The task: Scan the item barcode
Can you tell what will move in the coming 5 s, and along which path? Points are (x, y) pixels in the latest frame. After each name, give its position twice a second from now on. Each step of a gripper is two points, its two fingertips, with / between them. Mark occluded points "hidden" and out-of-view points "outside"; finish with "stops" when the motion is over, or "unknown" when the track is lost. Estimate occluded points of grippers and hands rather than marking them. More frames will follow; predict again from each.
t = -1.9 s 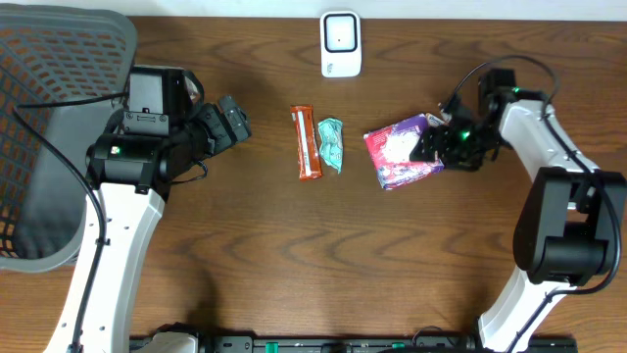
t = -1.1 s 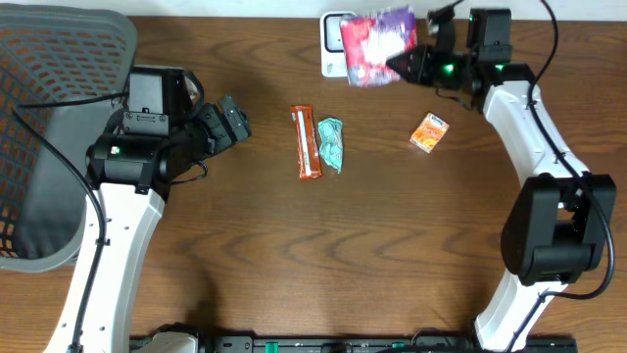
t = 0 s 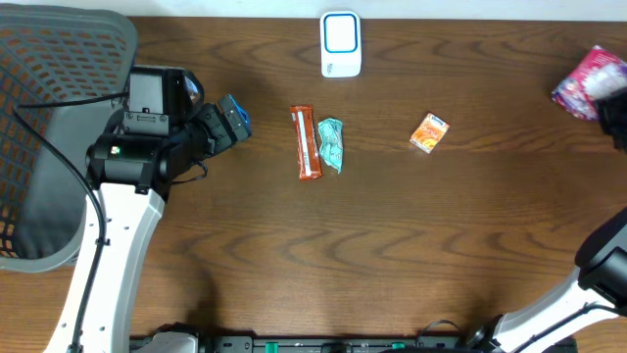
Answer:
pink and purple packet: (592, 83) (540, 57) (531, 65) (523, 74) stops
small orange packet: (429, 132) (429, 132) (429, 132) (429, 132) (425, 134) (378, 130) hidden hidden hidden (399, 26) (516, 82)
robot's right gripper: (607, 104)/(607, 105) (540, 71)/(546, 81) (489, 76)/(515, 97) (432, 125)/(451, 138) (433, 138)/(435, 140) (384, 126)/(384, 126) (380, 112)/(380, 112) (358, 16)/(358, 16) (358, 37)/(358, 37) (360, 36)/(360, 36) (528, 67)/(528, 67)

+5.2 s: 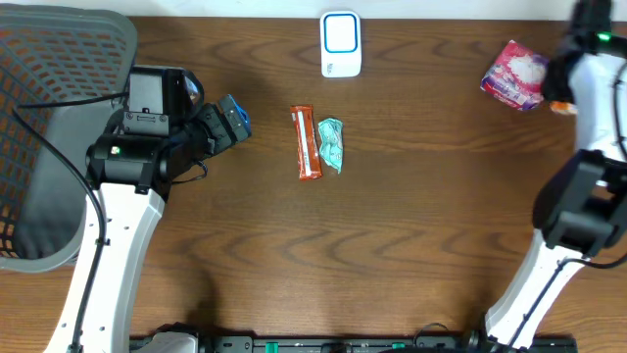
small orange packet: (563, 105) (551, 116) (547, 116) hidden (547, 116) stops
teal wrapped packet: (331, 144) (331, 144) (331, 144) (331, 144) (326, 146) (318, 150) (315, 151) (321, 142) (341, 125) (358, 100) (358, 47)
red-orange candy bar: (306, 142) (306, 142) (306, 142) (306, 142) (302, 143) (294, 143) (286, 143) stops
robot's right gripper: (579, 96)/(579, 96) (543, 110)/(558, 120) (521, 57)/(546, 75) (345, 117)/(371, 119) (332, 139)/(356, 143) (330, 135)/(330, 135) (317, 146)/(336, 151) (322, 159)/(323, 159) (356, 127)/(356, 129) (356, 134)/(358, 135) (348, 31)/(350, 31)

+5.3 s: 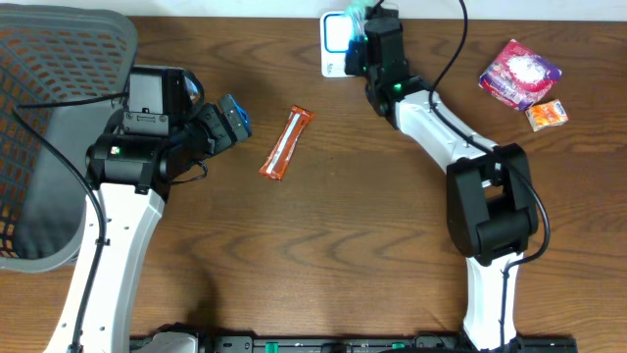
teal wrapped packet: (358, 16) (515, 105) (543, 137) (538, 140) stops
red-orange candy bar: (286, 143) (286, 143) (286, 143) (286, 143) (286, 143) (284, 143) (305, 142) (318, 144) (318, 144) (344, 137) (386, 143)
robot's right gripper: (365, 44)/(367, 44) (545, 106)/(548, 108) (555, 140)/(560, 147) (463, 66)/(483, 95) (311, 94)/(348, 103) (276, 120)/(303, 131) (307, 136)/(307, 136) (334, 120)/(356, 116) (304, 146)/(326, 143) (341, 136)/(341, 136) (398, 137)/(398, 137)

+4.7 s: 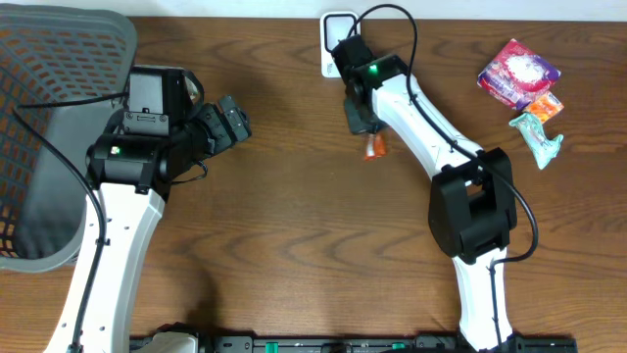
red-orange candy bar: (372, 130) (389, 147) (379, 146) (377, 144) (363, 117) (353, 47) (440, 94) (511, 107) (517, 108) stops
robot's right gripper: (378, 120)/(378, 120) (385, 143)/(395, 139) (351, 118)/(376, 110) (370, 142)/(395, 141) (358, 95)/(358, 95) (338, 30)/(338, 30) (466, 78)/(466, 78) (533, 109)/(568, 120) (583, 88)/outside (506, 207)/(570, 239) (505, 235)/(569, 267)

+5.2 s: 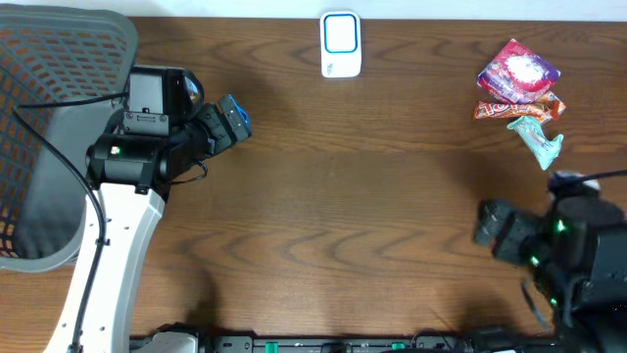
robot's left gripper: (202, 141)/(246, 117) (202, 141)/(246, 117) (202, 140)/(246, 117) (202, 141)/(246, 117) (202, 140)/(246, 117) (197, 143)/(242, 122) (181, 179)/(232, 179) (178, 198)/(231, 207) (163, 200)/(215, 200) stops
robot's right gripper: (484, 200)/(544, 220) (452, 197)/(508, 192) (450, 200)/(504, 198) stops

